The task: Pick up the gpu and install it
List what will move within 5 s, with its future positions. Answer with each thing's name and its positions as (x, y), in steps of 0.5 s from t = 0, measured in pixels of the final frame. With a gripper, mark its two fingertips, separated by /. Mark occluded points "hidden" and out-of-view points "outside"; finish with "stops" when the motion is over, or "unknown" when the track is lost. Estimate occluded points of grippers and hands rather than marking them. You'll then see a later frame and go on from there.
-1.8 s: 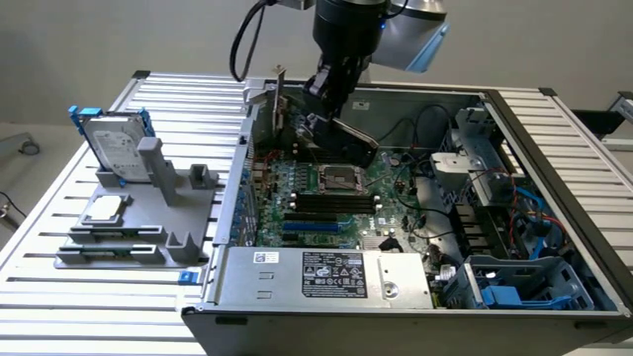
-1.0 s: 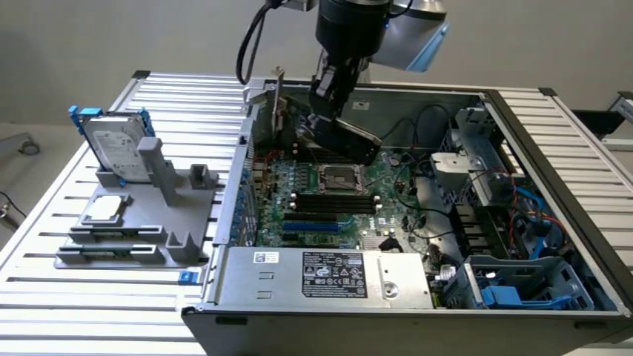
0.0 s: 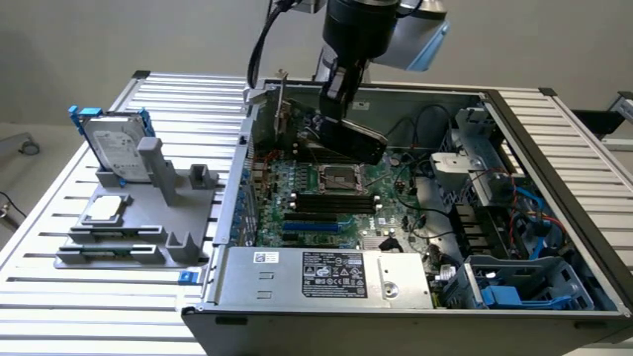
graphics card with black cooler: (330, 133) (331, 133) (332, 134) (333, 135) (333, 136) (334, 140) (336, 147) (336, 155) (334, 158) (333, 161) (332, 164)
gripper: (334, 123)/(331, 129) (338, 126)/(335, 133) (339, 127)/(336, 134) (338, 127)/(336, 135) (338, 128)/(337, 135) (338, 129)/(337, 137) (339, 139)/(338, 147) (339, 146)/(338, 154) (336, 148)/(336, 156) (334, 150)/(334, 158) (335, 157)/(335, 166)

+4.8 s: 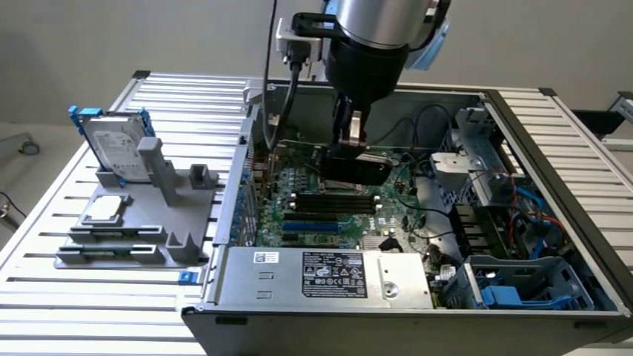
graphics card with black cooler: (332, 162) (332, 167) (331, 173) (330, 178) (328, 182) (320, 185) (318, 188) (317, 190) (316, 191) (316, 194) (316, 198)
gripper: (335, 154)/(335, 163) (335, 160)/(335, 170) (334, 166)/(335, 175) (332, 170)/(333, 180) (330, 172)/(331, 182) (321, 175)/(321, 185) (319, 178)/(320, 187) (317, 180)/(318, 189) (317, 181)/(318, 190) (317, 184)/(317, 193) (316, 188)/(317, 197)

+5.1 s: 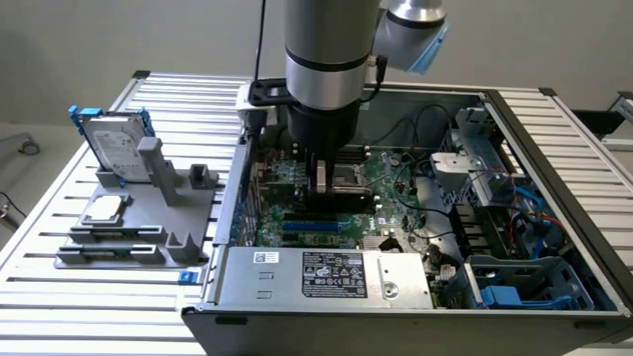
graphics card with black cooler: (315, 199) (315, 202) (315, 204) (315, 205) (314, 206) (313, 207) stops
gripper: (316, 189)/(317, 198) (316, 193)/(316, 202) (315, 194)/(315, 203) (315, 196)/(315, 205) (314, 198)/(314, 207) (313, 199)/(314, 208) (312, 200)/(312, 209) stops

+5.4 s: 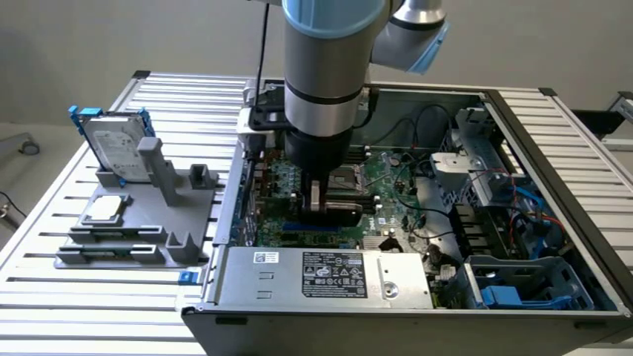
gripper: (310, 204)/(310, 213) (310, 205)/(310, 214) (309, 206)/(309, 215) (308, 207)/(308, 216) (308, 208)/(308, 217) (308, 209)/(308, 218) (307, 209)/(308, 218) (307, 208)/(308, 219) (307, 202)/(307, 219) (307, 193)/(307, 211) (308, 184)/(308, 201)

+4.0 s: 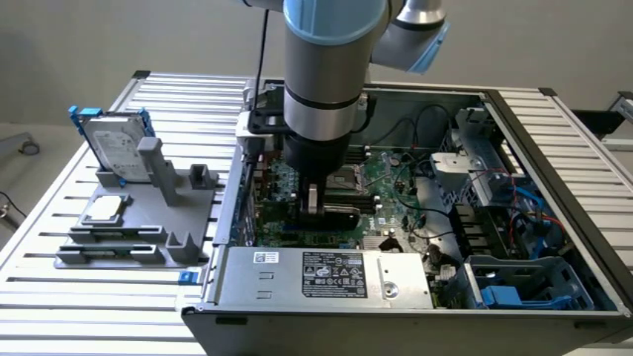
gripper: (307, 202)/(307, 219) (307, 193)/(307, 211) (308, 184)/(308, 201) (308, 190)/(308, 195) (308, 192)/(308, 193) (308, 192)/(308, 193) (308, 192)/(308, 193) (307, 193)/(308, 194) stops

